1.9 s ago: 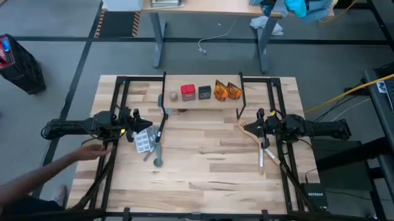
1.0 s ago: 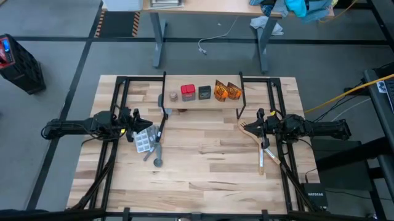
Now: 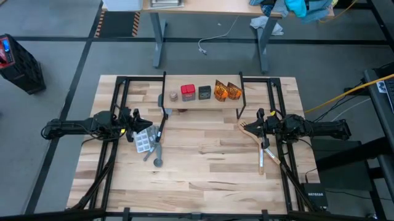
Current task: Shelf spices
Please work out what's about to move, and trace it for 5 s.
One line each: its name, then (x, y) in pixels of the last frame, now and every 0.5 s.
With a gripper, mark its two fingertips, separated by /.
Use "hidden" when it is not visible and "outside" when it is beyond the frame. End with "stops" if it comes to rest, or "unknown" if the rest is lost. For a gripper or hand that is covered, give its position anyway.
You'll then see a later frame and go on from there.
robot's left gripper: (153, 124)/(153, 124) (153, 123)/(153, 123) (147, 117)/(146, 118) (142, 113)/(141, 114) (149, 104)/(149, 104) (162, 96)/(165, 103) (158, 91)/(163, 98) (167, 94)/(170, 100) (169, 92)/(173, 99) (174, 94)/(177, 101) (177, 91)/(180, 98)

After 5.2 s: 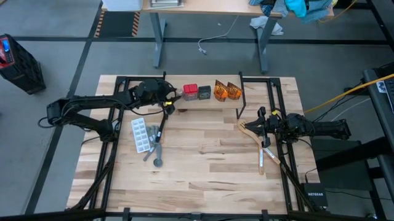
small clear spice jar: (179, 94) (179, 93) (179, 93) (179, 93) (181, 94) (185, 93) stops
red-lidded spice container: (190, 92) (191, 92) (191, 92) (191, 92) (192, 92) (197, 91) stops
black spice tin: (204, 93) (204, 93) (204, 93) (204, 93) (205, 93) (210, 93) stops
robot's left gripper: (178, 89)/(181, 96) (178, 88)/(182, 94) (179, 88)/(182, 95) (179, 89)/(182, 96) (180, 91)/(183, 97) (183, 91)/(186, 96) (184, 92)/(185, 94) (184, 92)/(184, 93) (184, 93)/(184, 94) (183, 89)/(187, 98) (184, 85)/(190, 97)

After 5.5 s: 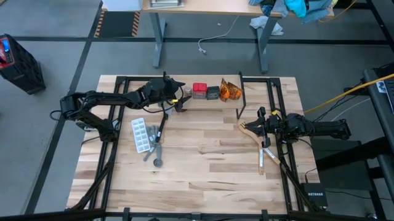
small clear spice jar: (188, 92) (189, 92) (189, 91) (190, 91) (191, 91) (191, 91) (190, 91) (190, 91) (189, 92) (187, 94) (184, 104)
robot's left gripper: (186, 85)/(191, 97) (185, 87)/(190, 97) (186, 90)/(189, 96) (187, 92)/(189, 96) (187, 84)/(192, 94) (188, 82)/(193, 94) (191, 84)/(196, 94) (191, 86)/(195, 94) (193, 89)/(195, 95) (189, 90)/(192, 97) (185, 99)/(189, 106)

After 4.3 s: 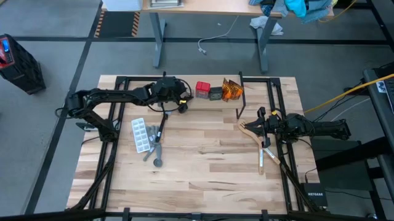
small clear spice jar: (188, 92) (186, 98) (182, 113) (185, 127) (190, 137) (196, 140) (201, 139) (205, 139) stops
robot's left gripper: (191, 91)/(193, 97) (187, 94)/(190, 101) (184, 108)/(188, 115) (185, 125)/(188, 132) (192, 134)/(195, 140) (199, 136)/(203, 143) (205, 135)/(208, 142) (207, 136)/(209, 142) (207, 133)/(212, 144) (211, 126)/(214, 138) (198, 98)/(203, 111)

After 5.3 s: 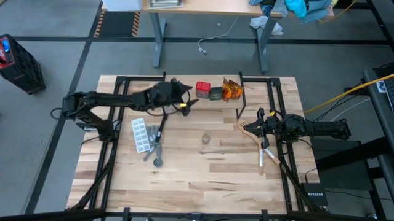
red-lidded spice container: (203, 90) (203, 90) (203, 90) (203, 90) (203, 89) (202, 90) (197, 97) (189, 117) (186, 130) (190, 135) (193, 135)
robot's left gripper: (193, 88)/(199, 99) (190, 80)/(195, 92) (193, 80)/(198, 93) (200, 80)/(203, 93) (203, 81)/(206, 93) (205, 88)/(206, 93) (199, 93)/(200, 99) (189, 113)/(192, 120) (186, 127)/(189, 133) (192, 133)/(195, 138) (196, 131)/(198, 137)

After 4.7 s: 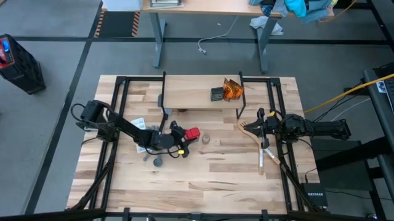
robot's left gripper: (194, 132)/(197, 138) (196, 131)/(199, 137) (195, 129)/(199, 137) (196, 127)/(201, 137) (197, 119)/(201, 133) (186, 110)/(190, 124) (181, 106)/(185, 121) (174, 106)/(178, 120) stops
robot's right gripper: (244, 129)/(244, 127) (244, 129)/(244, 127) (244, 129)/(244, 127) (244, 129)/(244, 127) (244, 129)/(244, 127) (244, 129)/(244, 127) (244, 129)/(244, 127) (248, 117)/(249, 114) (249, 109)/(254, 99) (244, 99)/(250, 91) (232, 95)/(239, 87)

